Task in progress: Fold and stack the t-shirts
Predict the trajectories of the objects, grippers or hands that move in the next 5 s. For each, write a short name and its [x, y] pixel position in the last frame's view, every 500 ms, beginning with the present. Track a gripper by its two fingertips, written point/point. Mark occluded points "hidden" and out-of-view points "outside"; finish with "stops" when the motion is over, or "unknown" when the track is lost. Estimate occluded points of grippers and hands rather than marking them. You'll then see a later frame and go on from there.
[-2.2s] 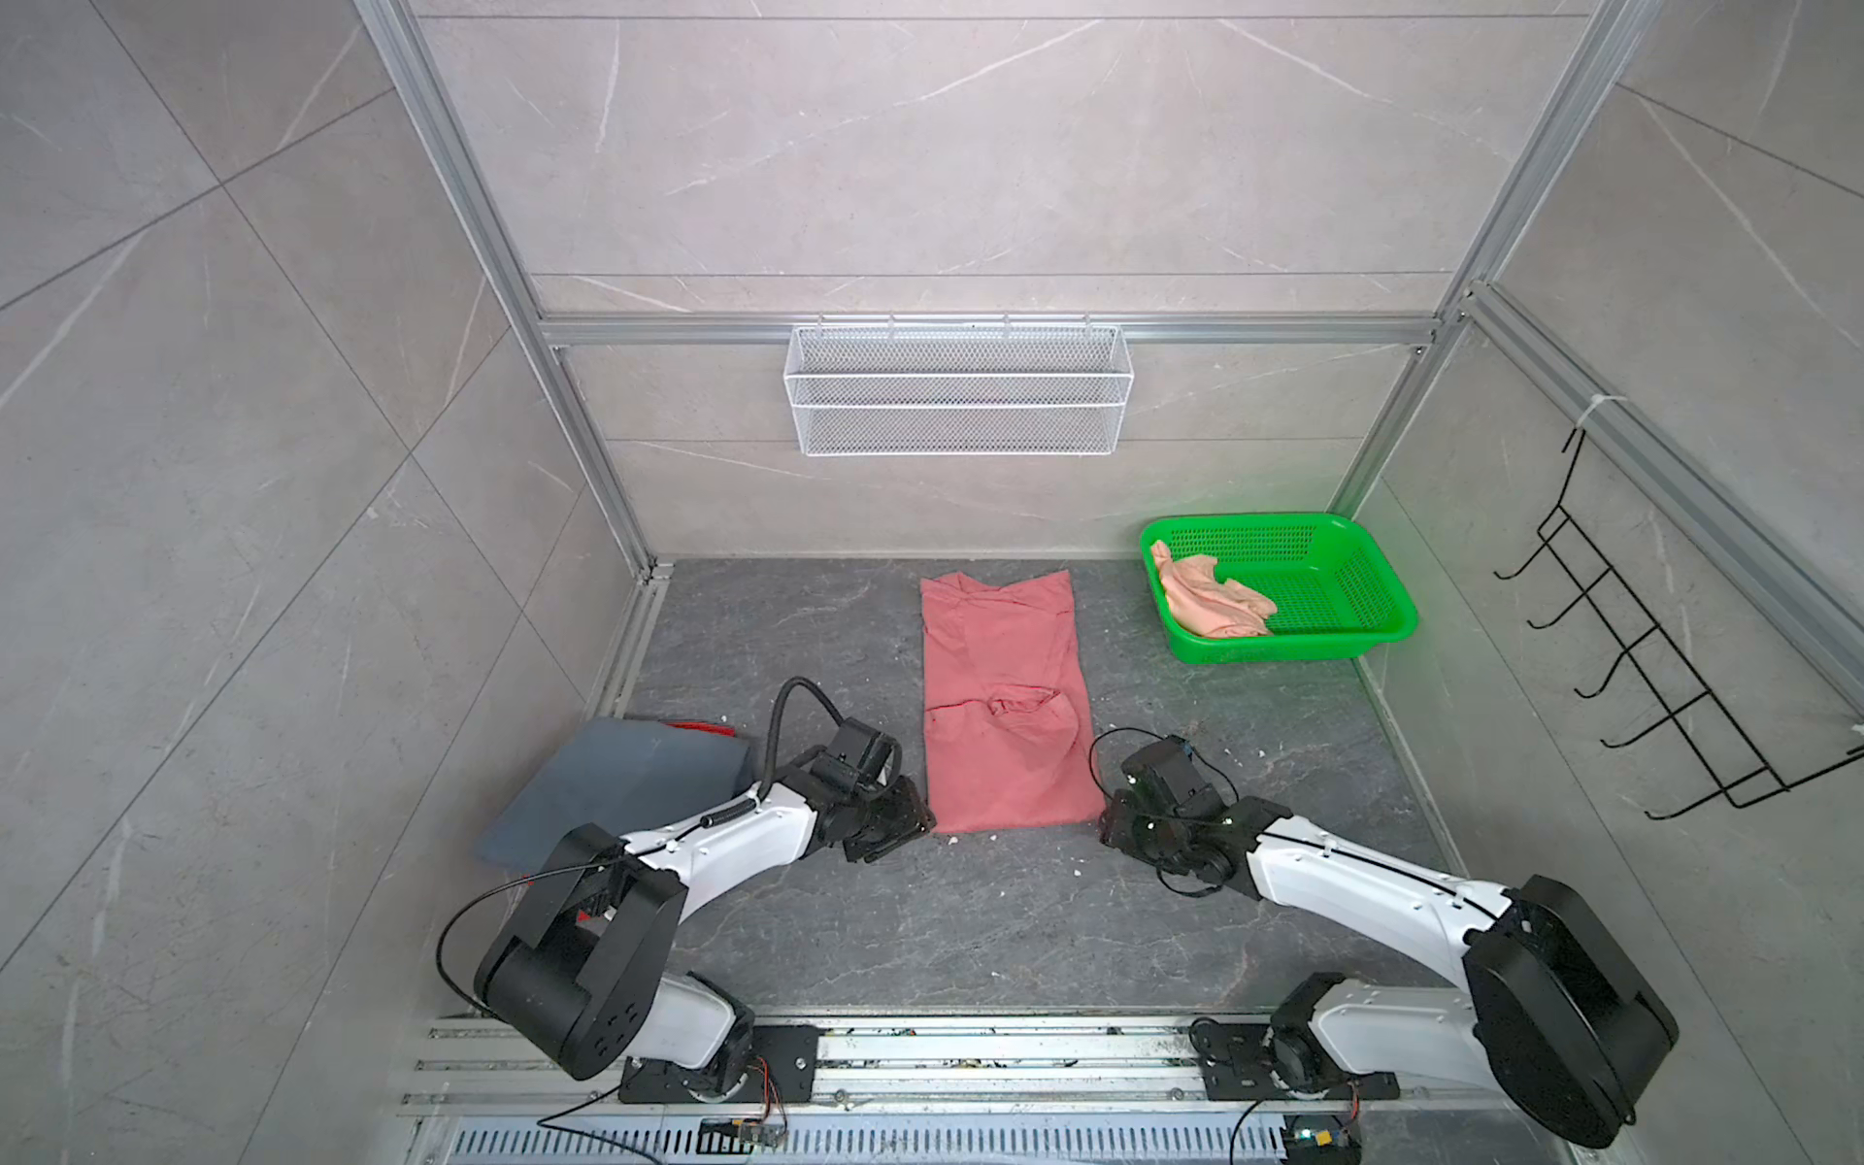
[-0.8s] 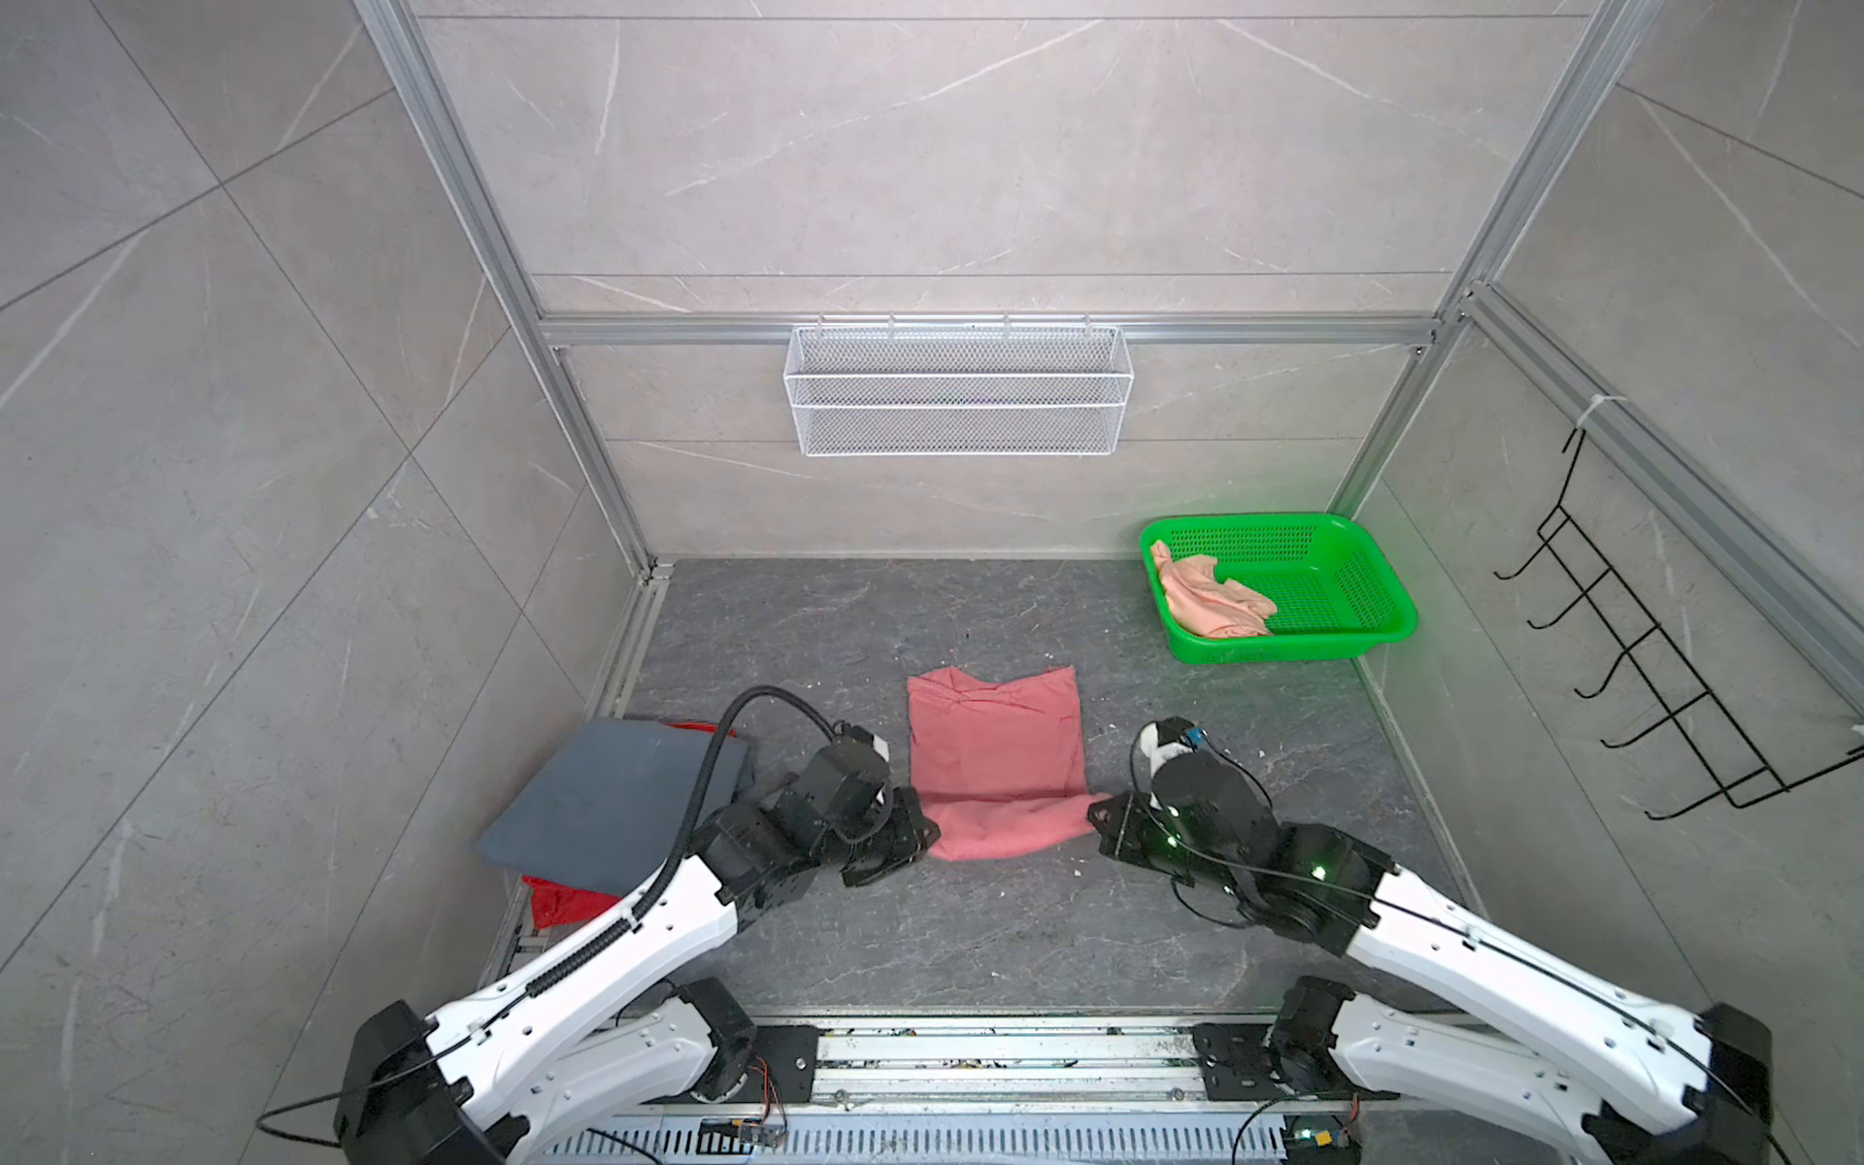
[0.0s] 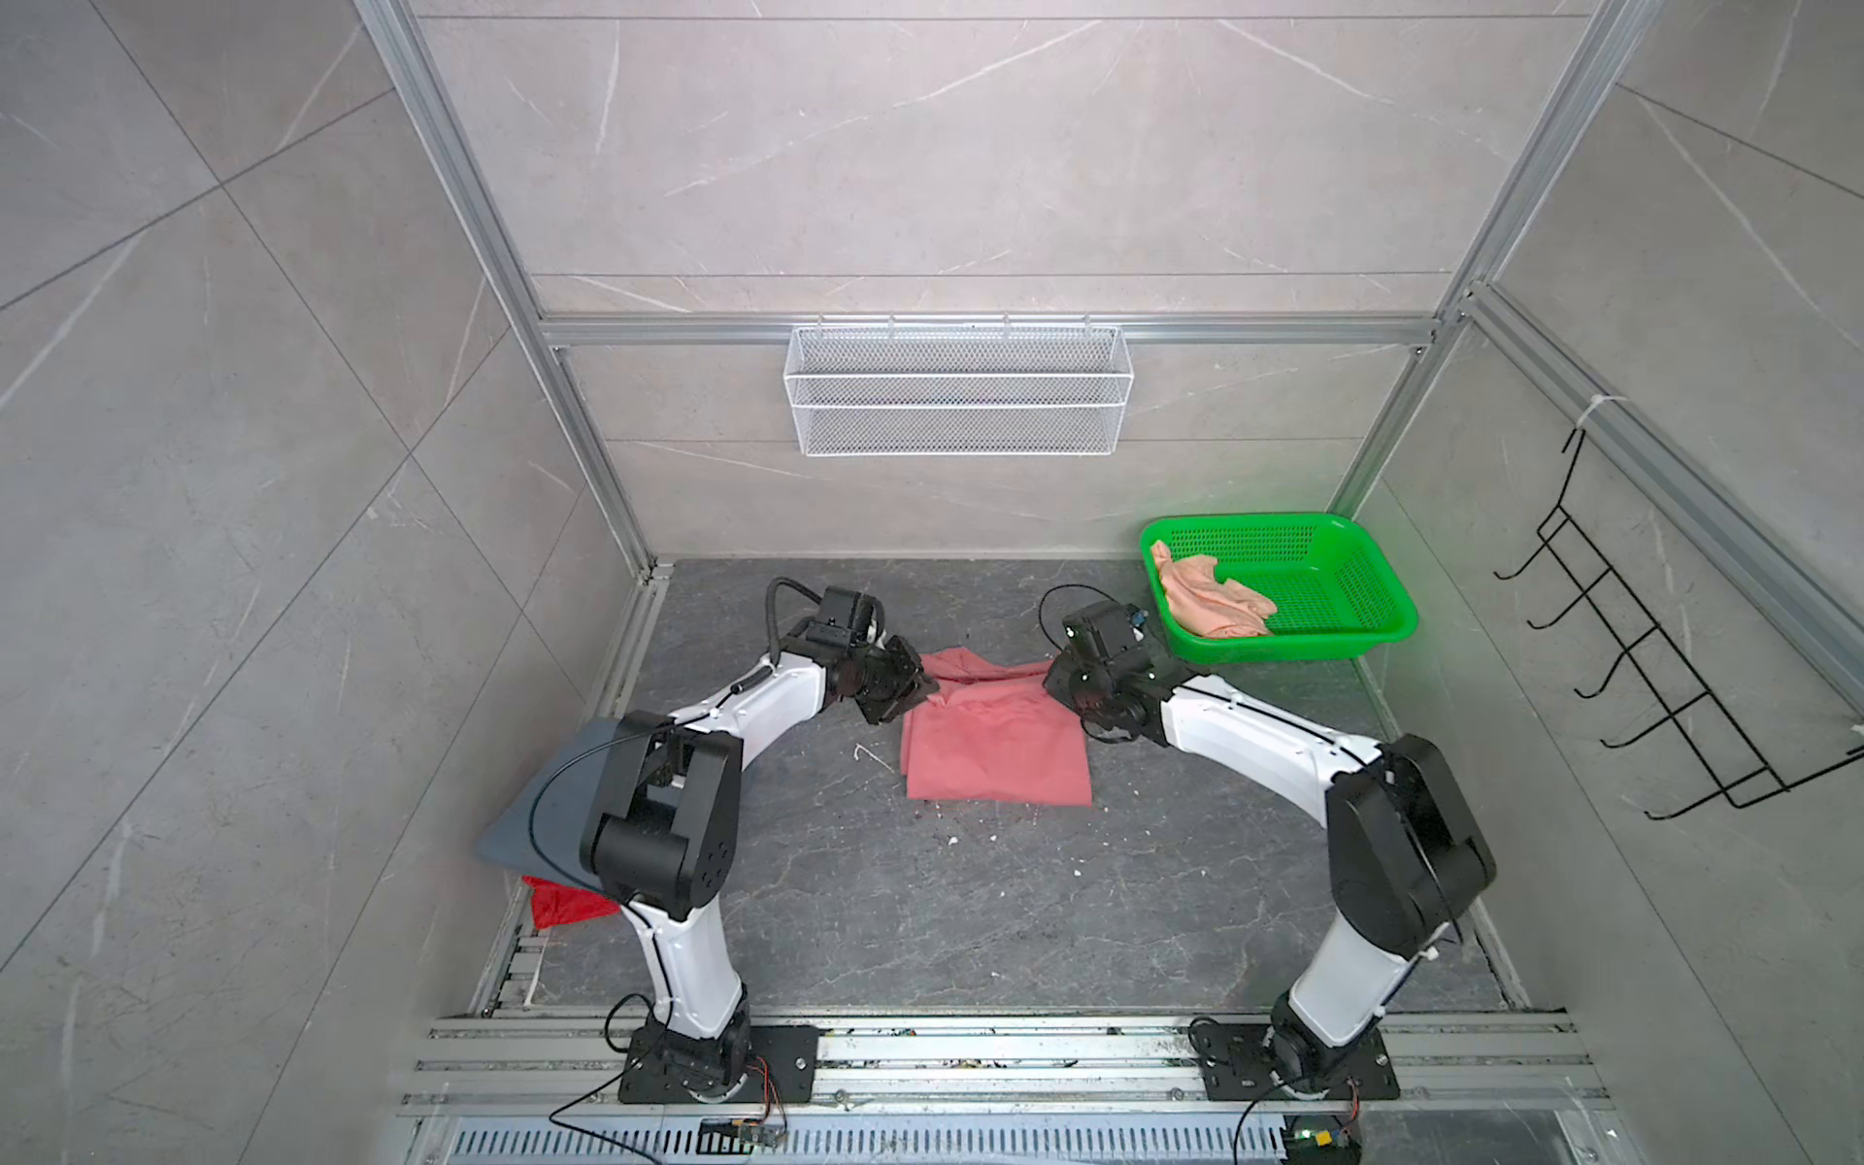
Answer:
pink-red t-shirt: [993, 731] [993, 728] [993, 728] [993, 728] [1000, 717] [1012, 702] [1022, 699] [1022, 699] [1028, 697] [1051, 702] [1065, 721]
robot's left gripper: [932, 691]/[937, 685] [904, 637]/[920, 622] [909, 671]/[929, 660] [913, 684]/[929, 675] [935, 676]/[936, 676] [972, 626]/[974, 625] [926, 655]/[951, 644] [905, 740]/[945, 721] [958, 742]/[970, 733] [1014, 748]/[1015, 747] [980, 804]/[1012, 791]
robot's right gripper: [1055, 675]/[1070, 685] [1048, 628]/[1076, 647] [1044, 657]/[1077, 670] [1041, 673]/[1061, 680] [1069, 681]/[1071, 682] [1104, 659]/[1106, 659] [1116, 652]/[1146, 667] [1074, 708]/[1114, 731] [1047, 744]/[1080, 785] [1026, 733]/[1044, 780] [1035, 751]/[1037, 758]

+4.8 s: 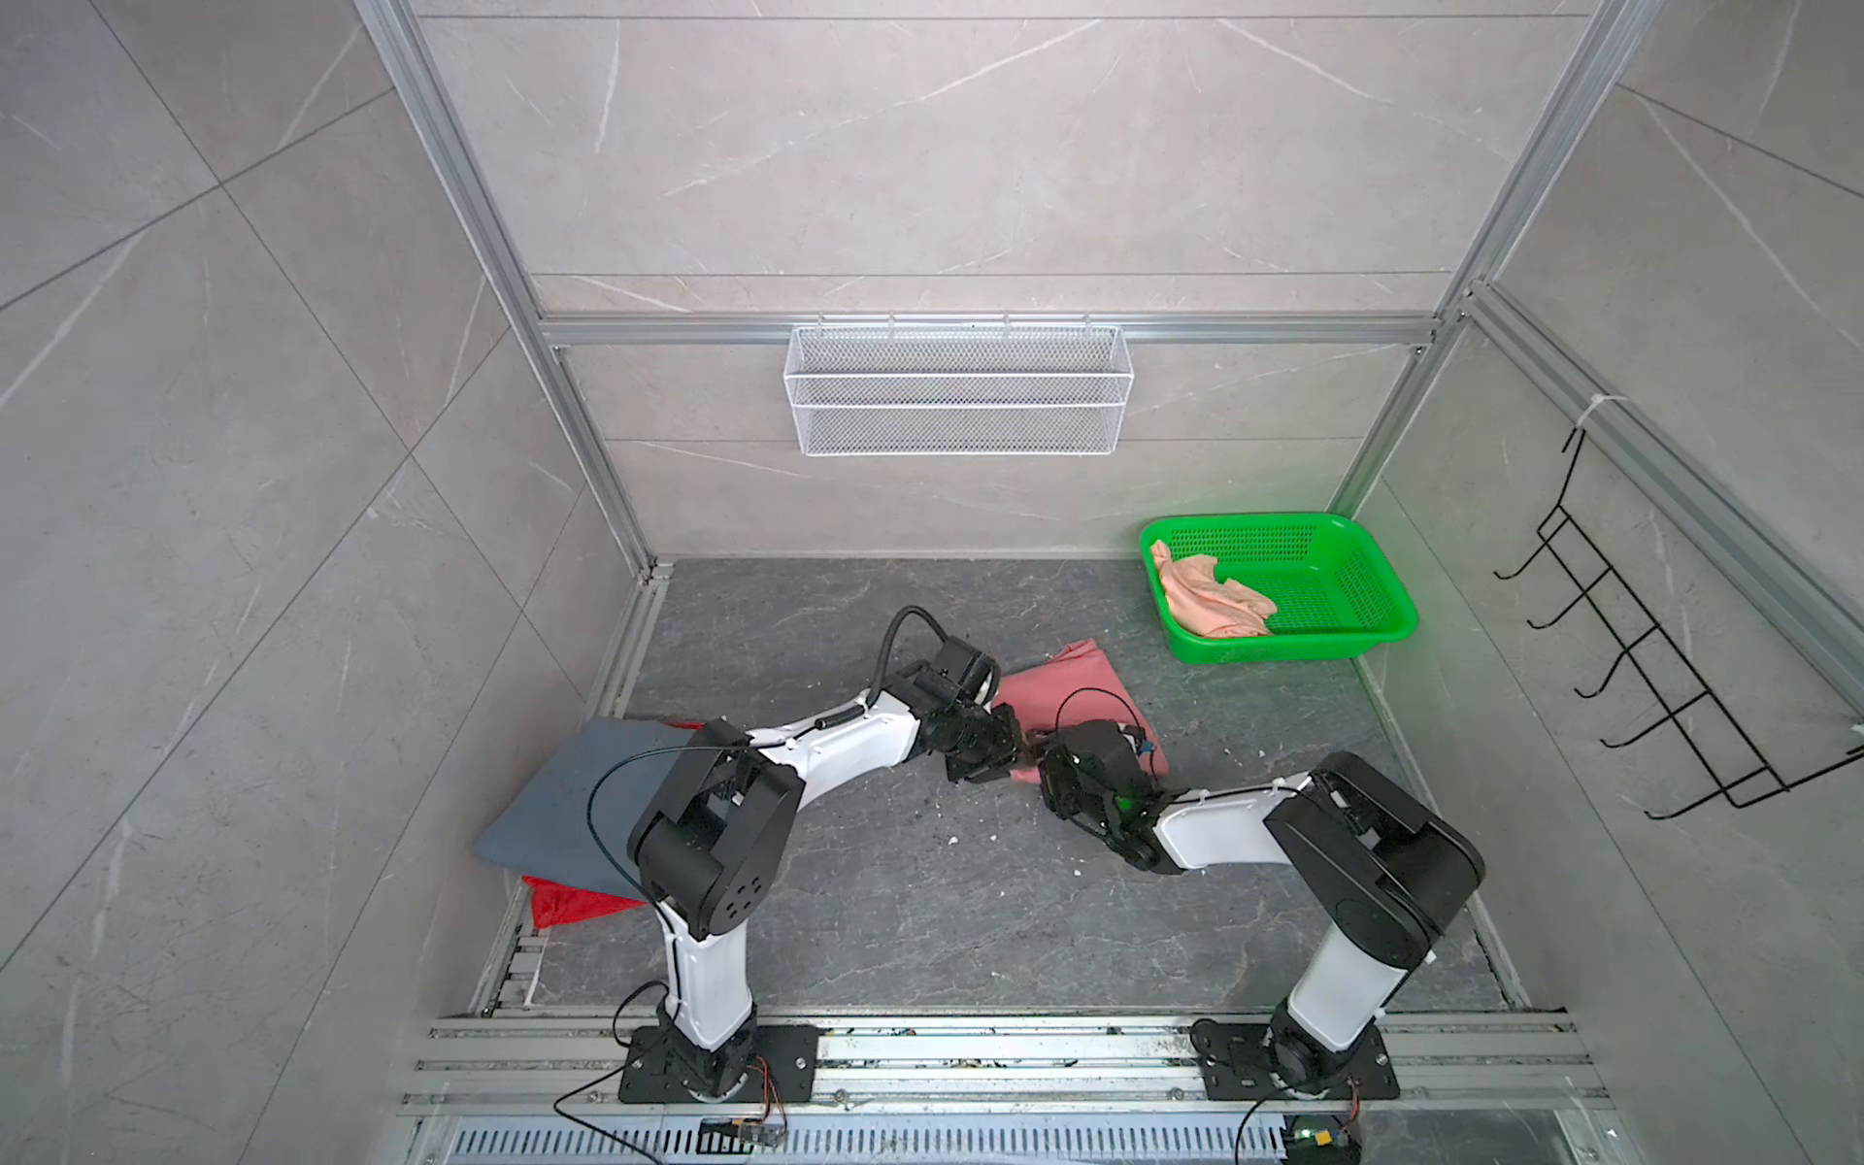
pink-red t-shirt: [1072, 716] [1055, 727] [1054, 734] [1050, 743] [1032, 758] [949, 770] [814, 762] [712, 759] [681, 774] [647, 778] [630, 784]
robot's left gripper: [1018, 770]/[1034, 762] [937, 807]/[983, 778] [981, 794]/[1014, 739] [1012, 807]/[1036, 754] [1023, 780]/[1026, 776] [887, 779]/[893, 779] [764, 757]/[770, 759] [699, 745]/[706, 747] [650, 750]/[657, 750] [595, 751]/[618, 751] [490, 760]/[565, 755]
robot's right gripper: [1029, 733]/[1037, 764] [1039, 759]/[1042, 765] [1040, 762]/[1042, 769] [1034, 765]/[1036, 772] [1024, 780]/[1036, 807] [1069, 766]/[1100, 794] [1102, 777]/[1142, 802] [1118, 769]/[1157, 795] [1116, 759]/[1158, 783] [1095, 726]/[1143, 746] [1116, 728]/[1167, 750]

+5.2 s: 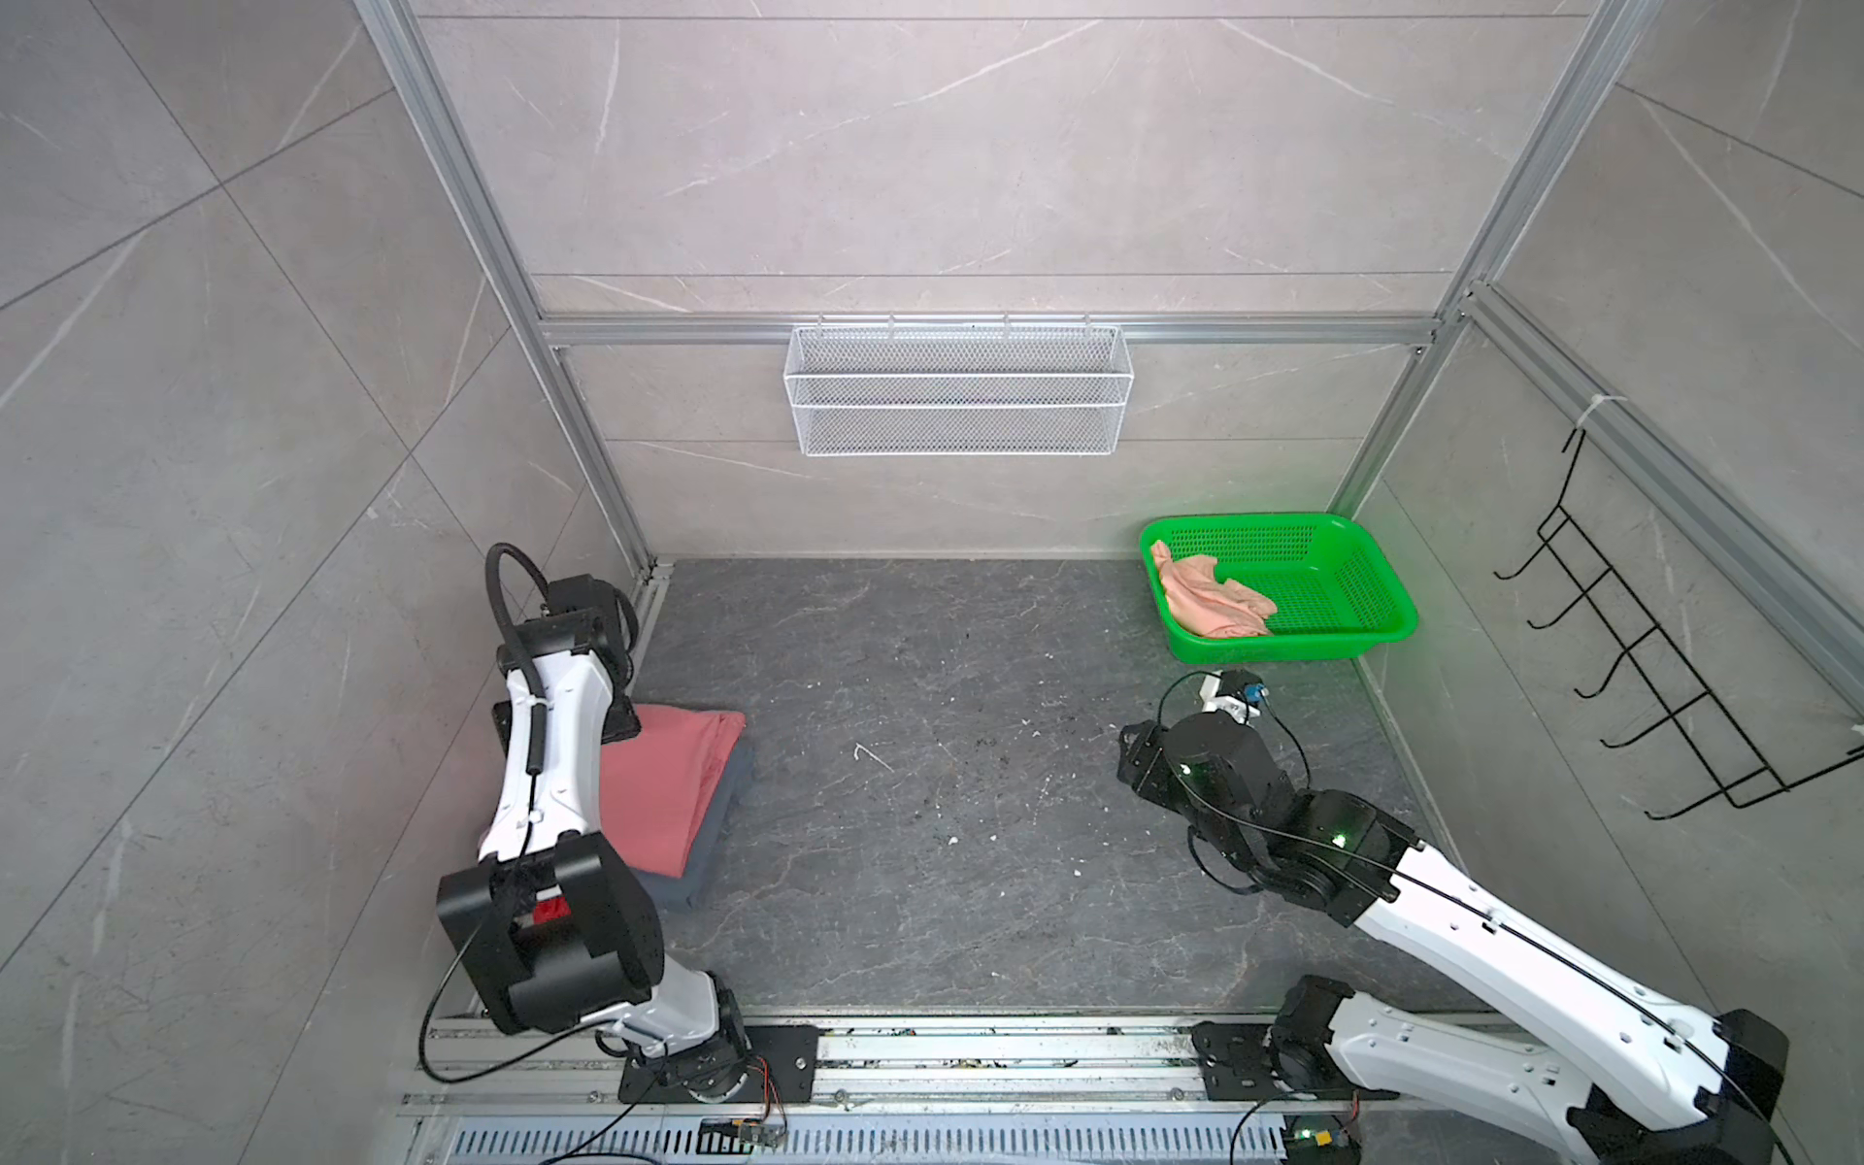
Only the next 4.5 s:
robot's left gripper: [517, 759]/[593, 738] [572, 793]/[637, 748] [588, 889]/[629, 822] [569, 768]/[620, 698] [665, 735]/[735, 712] [676, 751]/[744, 731] [692, 731]/[760, 719] stops
robot's right gripper: [1123, 732]/[1175, 755] [1201, 726]/[1281, 764] [1284, 708]/[1376, 752] [1237, 676]/[1335, 706] [1273, 688]/[1369, 723] [1259, 711]/[1348, 741] [1234, 712]/[1313, 736] [1190, 715]/[1265, 724] stops

